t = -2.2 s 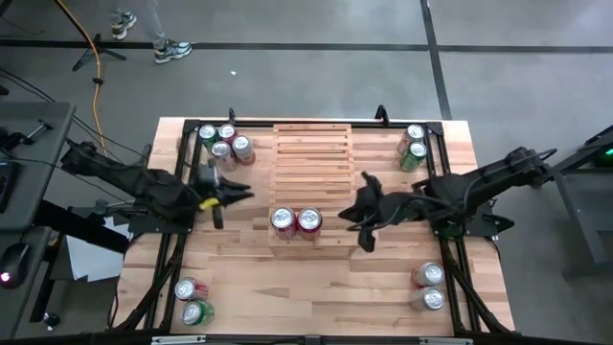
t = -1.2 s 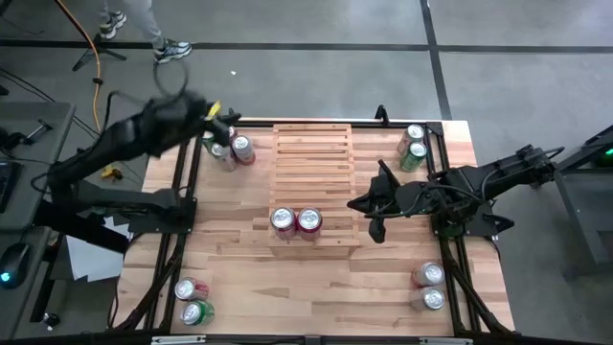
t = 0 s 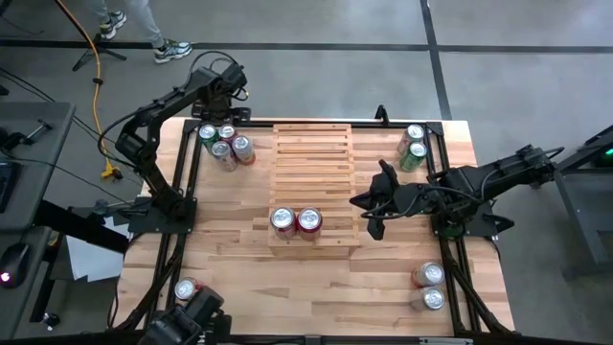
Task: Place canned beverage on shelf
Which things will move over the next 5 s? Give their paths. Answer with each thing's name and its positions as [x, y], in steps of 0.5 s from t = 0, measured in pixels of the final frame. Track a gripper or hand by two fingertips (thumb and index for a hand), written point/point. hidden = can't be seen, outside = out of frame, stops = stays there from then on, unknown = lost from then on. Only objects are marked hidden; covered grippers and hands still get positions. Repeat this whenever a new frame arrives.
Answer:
pink soda can: [229, 137] [229, 137] [233, 126] [238, 115] [262, 90] [271, 121] [281, 153] [291, 184] [289, 185] stops
robot's left gripper: [216, 126]/[232, 127] [218, 132]/[234, 134] [221, 132]/[228, 133] [223, 106]/[230, 106] [241, 86]/[247, 88] [278, 151]/[281, 159] [287, 162]/[289, 170] [281, 166]/[283, 176] [286, 171]/[287, 183] [289, 164]/[291, 182] [277, 159]/[273, 180]

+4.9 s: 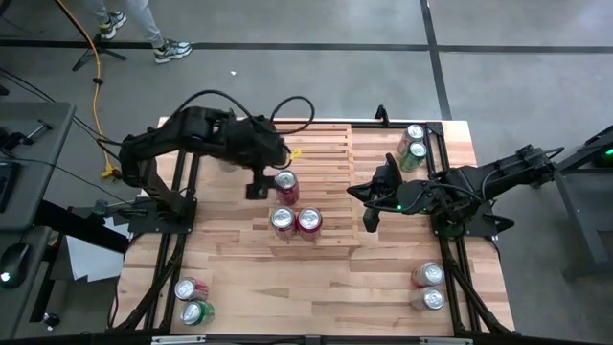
pink soda can: [286, 187] [286, 187] [289, 186] [292, 185] [300, 180] [304, 175] [294, 176] stops
robot's left gripper: [281, 158]/[279, 180] [281, 155]/[272, 173] [292, 161]/[283, 177] [297, 166]/[287, 180] [301, 159]/[297, 171] [290, 153]/[294, 163] [286, 160]/[291, 171] [289, 158]/[293, 176] [286, 145]/[278, 164] [301, 159]/[288, 173] [302, 162]/[293, 173]

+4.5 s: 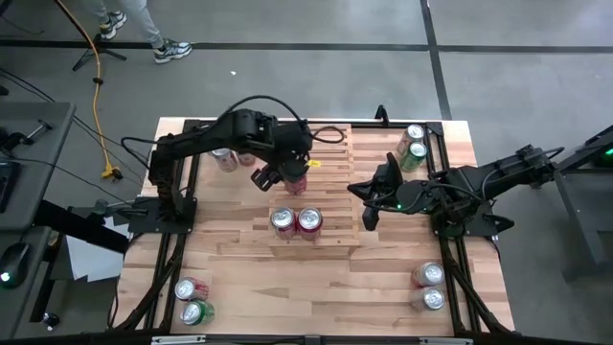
pink soda can: [295, 177] [295, 178] [296, 179] [295, 179] [293, 178] [291, 176] [291, 176] [297, 179] [302, 182] [317, 193] [331, 201]
robot's left gripper: [301, 159]/[288, 173] [302, 162]/[293, 173] [289, 147]/[291, 162] [289, 156]/[292, 170] [292, 158]/[296, 174] [272, 137]/[278, 152] [261, 149]/[262, 150] [273, 161]/[273, 161] [289, 168]/[289, 168] [293, 168]/[293, 168] [288, 155]/[288, 155]

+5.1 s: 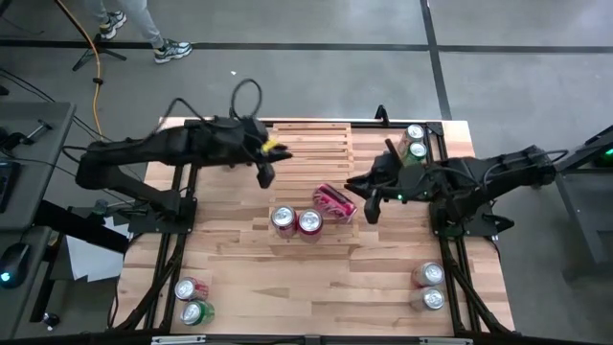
pink soda can: [334, 202] [337, 198] [339, 194] [348, 191] [363, 192] [364, 195] [361, 193] [358, 192] [351, 180] [316, 154] [275, 135]
robot's left gripper: [286, 148]/[286, 148] [273, 145]/[273, 145] [272, 147]/[272, 147] [272, 146]/[272, 146] [299, 161]/[300, 170] [339, 166]/[341, 193] [351, 174]/[349, 200] [351, 177]/[350, 196] [347, 174]/[346, 189] [318, 131]/[321, 140] [298, 112]/[299, 114]
robot's right gripper: [344, 186]/[346, 183] [343, 212]/[351, 186] [340, 214]/[351, 190] [361, 205]/[368, 187] [380, 208]/[384, 187] [380, 210]/[383, 189] [374, 209]/[377, 187] [370, 207]/[373, 185] [368, 207]/[372, 180] [381, 192]/[392, 164] [379, 196]/[393, 172]

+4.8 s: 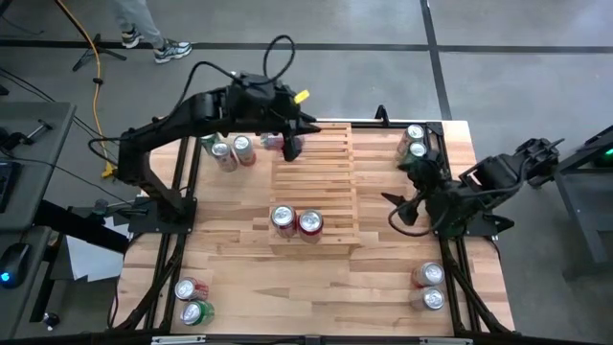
pink soda can: [279, 141] [268, 127] [261, 130] [257, 140] [256, 143] [255, 144] [255, 145] [255, 145] stops
hand on the left: outside outside outside outside outside outside [195, 322]/[198, 305] [195, 325]/[196, 310] [201, 327]/[205, 309] [206, 325]/[216, 303] [210, 325]/[220, 302]
robot's left gripper: [314, 121]/[314, 121] [270, 95]/[270, 96] [254, 100]/[254, 100] [251, 102]/[251, 102] [240, 87]/[250, 100] [242, 93]/[255, 106] [252, 106]/[254, 123] [252, 131]/[252, 146] stops
robot's right gripper: [382, 192]/[397, 168] [378, 195]/[391, 170] [377, 194]/[390, 171] [376, 194]/[389, 171] [374, 183]/[390, 159] [374, 153]/[395, 138] stops

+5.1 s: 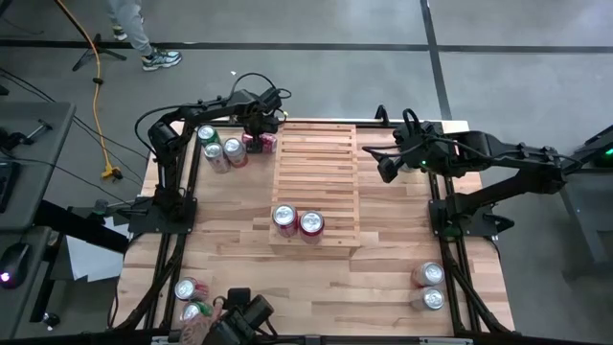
pink soda can: [260, 143] [260, 136] [259, 137] [259, 143] [259, 145] [255, 148] [250, 149] [257, 121] [264, 92] [282, 113] [294, 132]
hand on the left: [211, 325]/[220, 302] [205, 326]/[213, 307] [198, 328]/[202, 311] [196, 331]/[198, 316] [200, 333]/[205, 317] [212, 331]/[222, 309] [213, 336]/[218, 319] outside outside outside outside
robot's left gripper: [256, 131]/[256, 145] [254, 134]/[254, 137] [258, 127]/[258, 127] [258, 130]/[259, 137] [255, 135]/[256, 149] [258, 139]/[257, 155] [253, 141]/[254, 151] [260, 126]/[260, 136] [261, 86]/[266, 96] [287, 101]/[282, 114] [315, 124]/[309, 139]
robot's right gripper: [373, 153]/[392, 136] [373, 153]/[392, 136] [373, 153]/[392, 136] [373, 153]/[392, 136] [373, 154]/[392, 136] [373, 153]/[392, 135] [372, 153]/[391, 135] [372, 153]/[391, 135] [372, 153]/[391, 135] [364, 149]/[382, 127] [356, 153]/[370, 129]

